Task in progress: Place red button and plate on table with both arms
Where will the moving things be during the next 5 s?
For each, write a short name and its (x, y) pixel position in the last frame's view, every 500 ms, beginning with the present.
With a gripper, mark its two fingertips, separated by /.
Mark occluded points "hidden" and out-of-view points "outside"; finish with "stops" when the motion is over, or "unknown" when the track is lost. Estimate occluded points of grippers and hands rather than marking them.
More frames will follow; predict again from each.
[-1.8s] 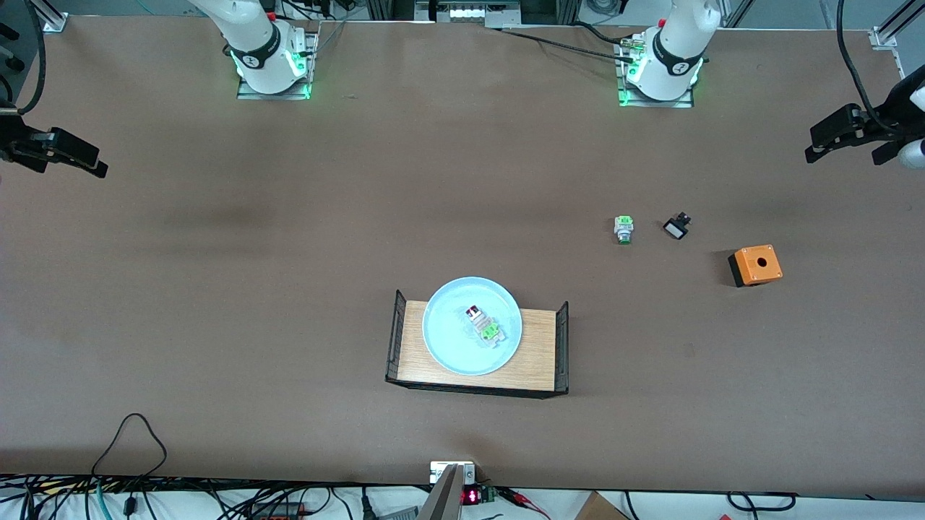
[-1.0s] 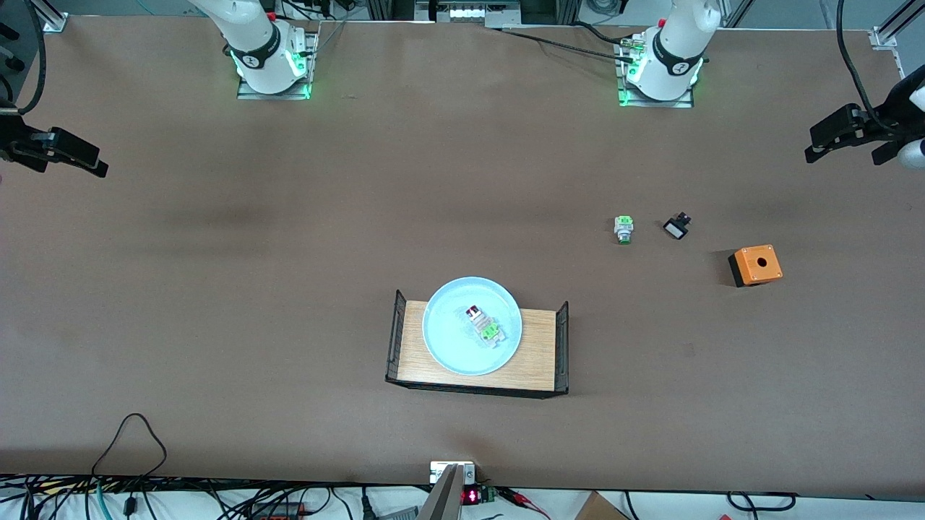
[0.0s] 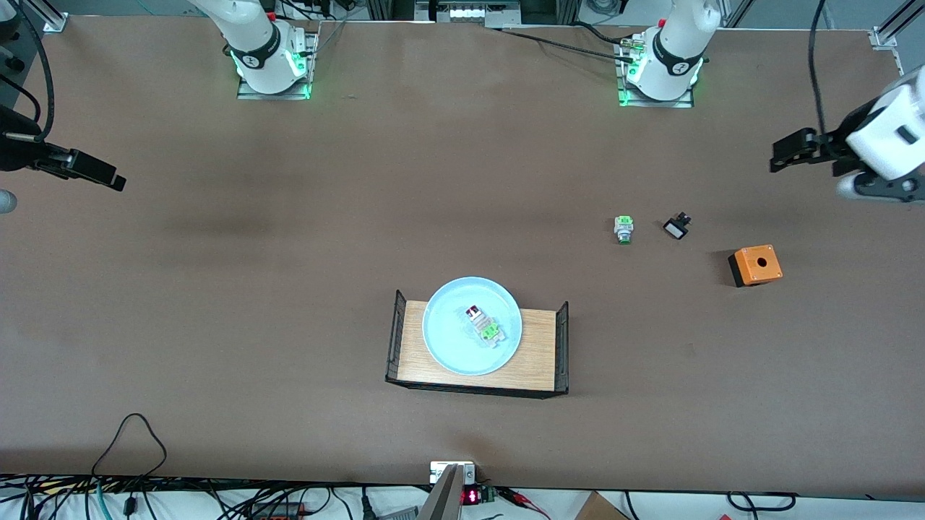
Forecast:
red button with white and green body: (484, 325) (484, 325) (484, 325) (484, 325) (484, 325) (484, 325) (484, 325) (484, 325) (496, 310) (564, 310) (650, 317)
robot's left gripper: (771, 168)/(828, 171) (661, 211)/(715, 203) (555, 268)/(600, 246) (496, 302)/(535, 278) (467, 322)/(505, 299) (465, 329)/(502, 308) (471, 332)/(497, 317) (472, 334)/(489, 323) (487, 318)/(504, 307) (547, 297)/(567, 286) (633, 308)/(654, 301)
robot's right gripper: (72, 174)/(121, 186) (88, 176)/(136, 189) (92, 179)/(140, 193) (97, 180)/(145, 193) (90, 181)/(141, 192) (74, 185)/(126, 194) (78, 185)/(130, 194) (78, 185)/(130, 194) (79, 185)/(131, 194) (88, 182)/(138, 194) (188, 169)/(231, 190)

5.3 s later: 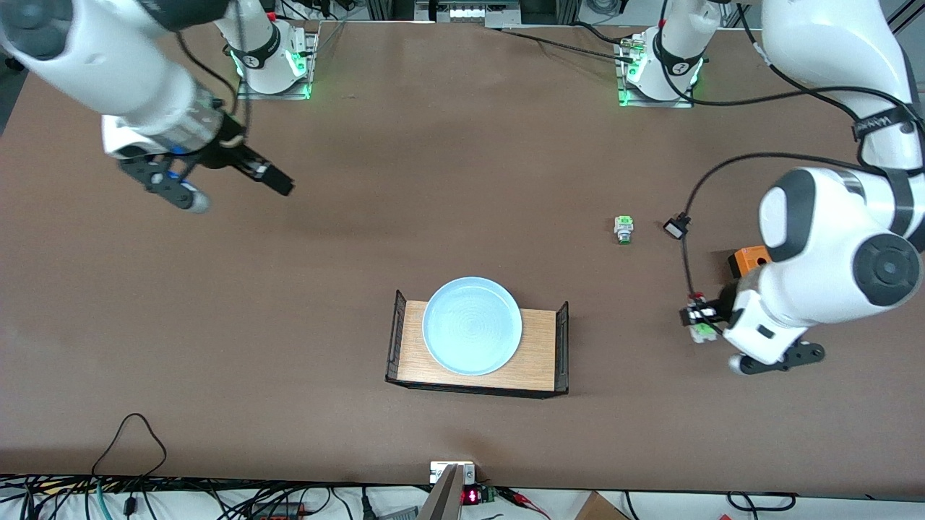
red button with white and green body: (701, 321) (726, 338) (716, 338) (700, 337) stops
robot's left gripper: (688, 320)/(709, 316) (714, 335)/(733, 333) (705, 336)/(723, 334) (690, 335)/(707, 334) (694, 340)/(730, 340) (730, 321)/(773, 322) (777, 254)/(829, 258) (823, 191)/(881, 195) (812, 174)/(875, 175) stops
robot's right gripper: (248, 165)/(288, 191) (344, 190)/(380, 221) (396, 227)/(427, 259) (412, 247)/(438, 280) (423, 267)/(446, 301) (426, 277)/(448, 310) (429, 280)/(448, 312) (434, 289)/(446, 309) (439, 295)/(444, 303) (441, 298)/(443, 300) (451, 294)/(451, 295)

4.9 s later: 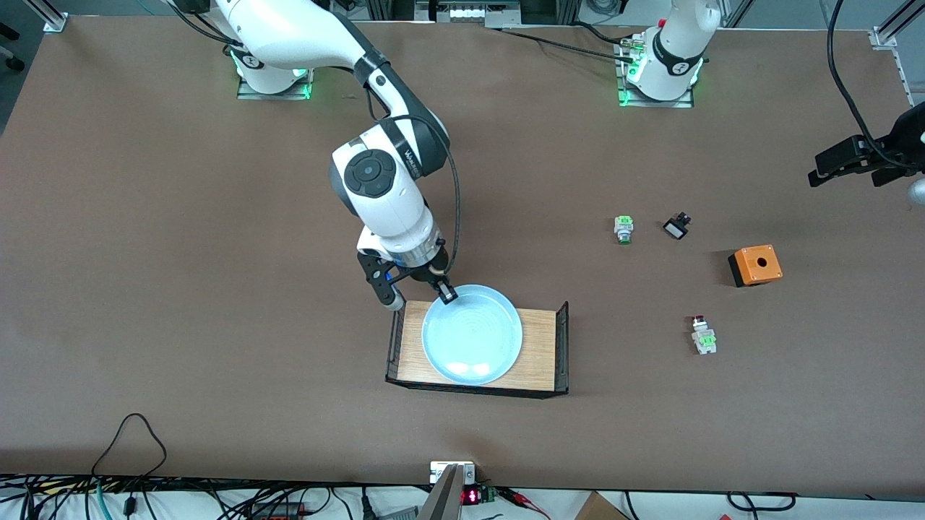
light blue plate: (473, 334) (479, 320) (433, 297) (358, 281) (288, 261) (248, 244) (233, 236) (242, 229) (247, 224) stops
robot's right gripper: (447, 296)/(448, 297) (452, 280)/(453, 281) (402, 254)/(403, 255) (313, 247)/(314, 248) (239, 237)/(240, 238) (199, 230)/(201, 230) (187, 227)/(188, 227) (202, 221)/(203, 221) (205, 220)/(206, 220) (210, 217)/(211, 217) (203, 213)/(220, 213)

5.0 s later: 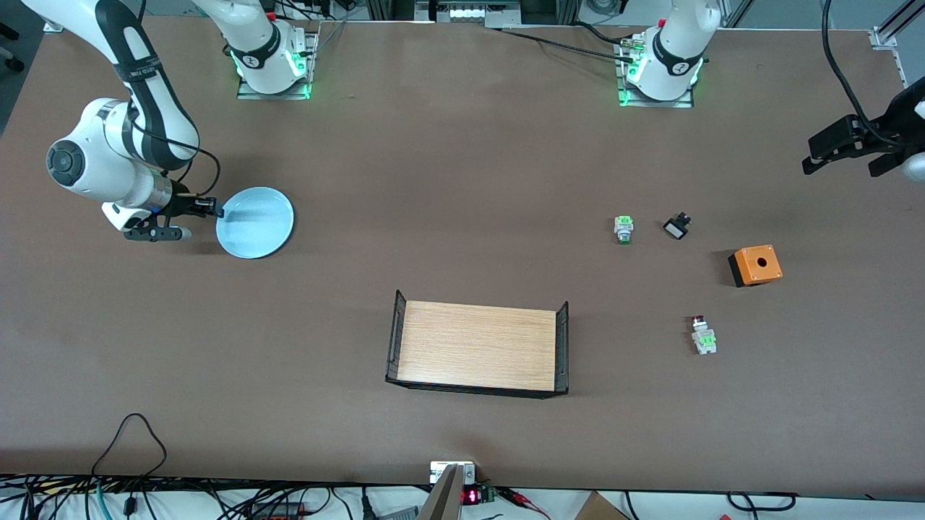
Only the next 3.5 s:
robot's right gripper: (203, 213)/(220, 214) (185, 212)/(222, 215) (154, 204)/(197, 208) (117, 203)/(166, 208) (60, 197)/(114, 206) (61, 197)/(117, 202) (65, 187)/(122, 192) (40, 171)/(100, 176)

